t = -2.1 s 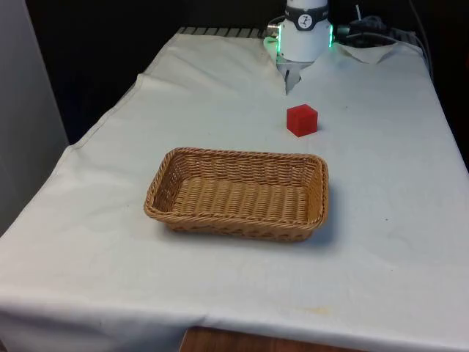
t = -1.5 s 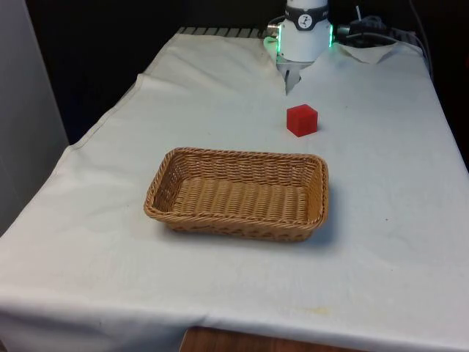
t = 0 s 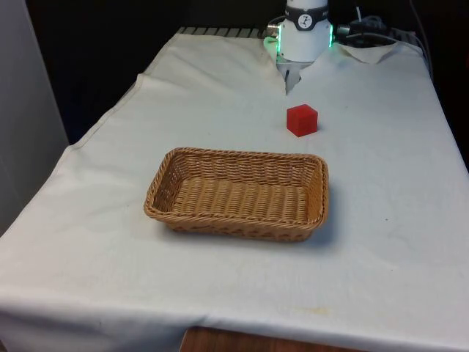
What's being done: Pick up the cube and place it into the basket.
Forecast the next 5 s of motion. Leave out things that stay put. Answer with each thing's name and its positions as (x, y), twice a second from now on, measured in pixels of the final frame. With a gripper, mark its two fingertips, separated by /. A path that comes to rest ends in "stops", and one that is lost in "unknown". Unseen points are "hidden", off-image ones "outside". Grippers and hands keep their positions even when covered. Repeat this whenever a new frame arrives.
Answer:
black two-finger gripper: outside outside outside (325, 11)/(366, 2) (327, 21)/(366, 10) (328, 30)/(367, 18) (328, 45)/(366, 33) (325, 59)/(363, 46) (322, 72)/(360, 59) (320, 85)/(356, 72) (316, 90)/(352, 76)

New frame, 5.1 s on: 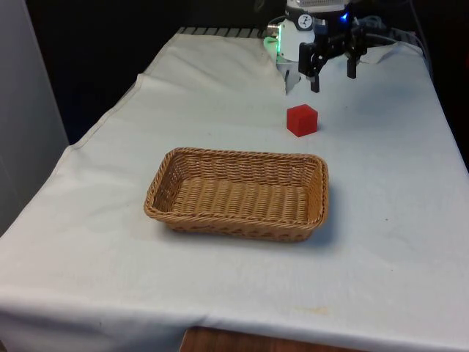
red cube: (302, 120) (302, 120) (302, 120) (302, 120) (302, 120) (302, 120) (302, 120) (303, 120) (306, 117) (309, 108) (312, 94)
black two-finger gripper: (315, 91)/(352, 77) (314, 95)/(350, 81) (300, 103)/(336, 91) (292, 109)/(329, 97) (291, 115)/(328, 103) (289, 124)/(325, 113) (288, 130)/(324, 120) (291, 131)/(321, 121) (295, 129)/(318, 120) (297, 120)/(321, 111) (300, 106)/(323, 98)

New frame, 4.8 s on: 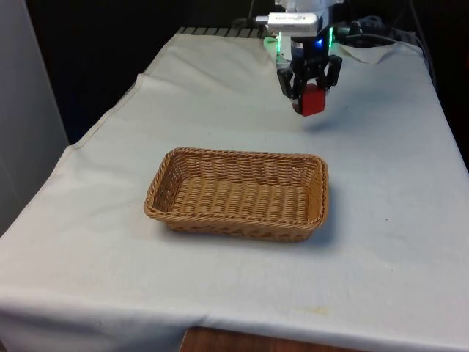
red cube: (311, 100) (313, 84) (315, 74) (314, 61) (313, 43) (313, 31) (315, 29) (316, 31) (317, 35) (318, 38) (324, 45)
black two-finger gripper: (299, 112)/(322, 104) (301, 97)/(325, 89) (302, 87)/(327, 78) (301, 75)/(327, 66) (300, 58)/(327, 48) (300, 46)/(327, 37) (301, 45)/(329, 36) (302, 47)/(331, 38) (302, 50)/(332, 42) (302, 54)/(334, 46) (308, 62)/(341, 54)

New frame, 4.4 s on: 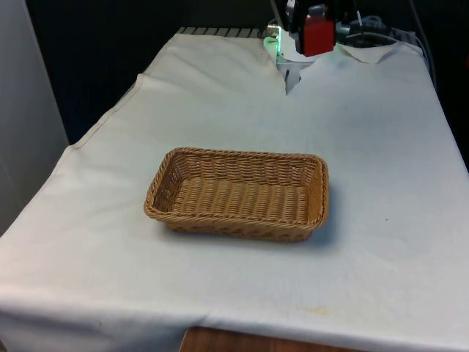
red cube: (317, 37) (323, 44) (330, 51) (333, 57) (331, 62) (330, 66) (328, 74) (324, 87) (311, 103) (290, 116) (272, 124)
black two-finger gripper: (301, 53)/(333, 45) (307, 60)/(340, 53) (312, 67)/(347, 61) (315, 74)/(351, 68) (313, 78)/(350, 73) (311, 83)/(349, 79) (310, 91)/(347, 88) (305, 102)/(343, 101) (292, 118)/(329, 119) (271, 131)/(308, 133) (254, 138)/(291, 141)

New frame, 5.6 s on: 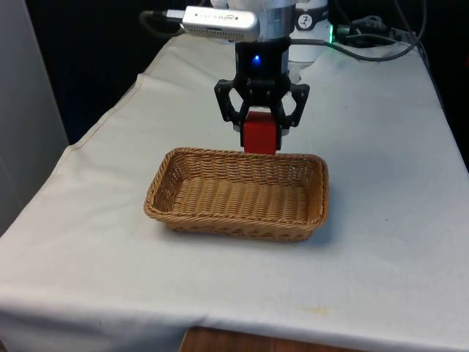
red cube: (260, 133) (260, 141) (260, 154) (261, 167) (261, 177) (262, 185) stops
black two-finger gripper: (243, 146)/(278, 149) (243, 154)/(278, 158) (243, 166)/(278, 171) (244, 179)/(278, 184) (244, 189)/(278, 194) (245, 195)/(278, 200) (239, 193)/(285, 200) (235, 186)/(289, 193) (235, 167)/(291, 173) (236, 146)/(293, 152) (239, 111)/(298, 113)

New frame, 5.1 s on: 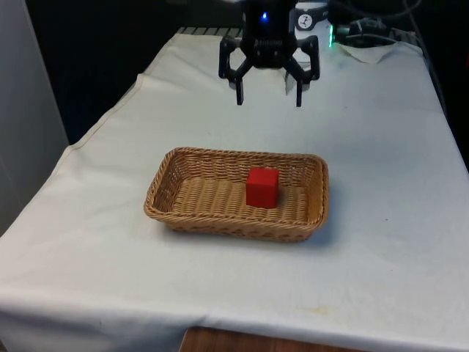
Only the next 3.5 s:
black two-finger gripper: (240, 104)/(299, 106) (247, 76)/(307, 75) (257, 43)/(318, 39) (265, 16)/(327, 11) outside outside outside outside

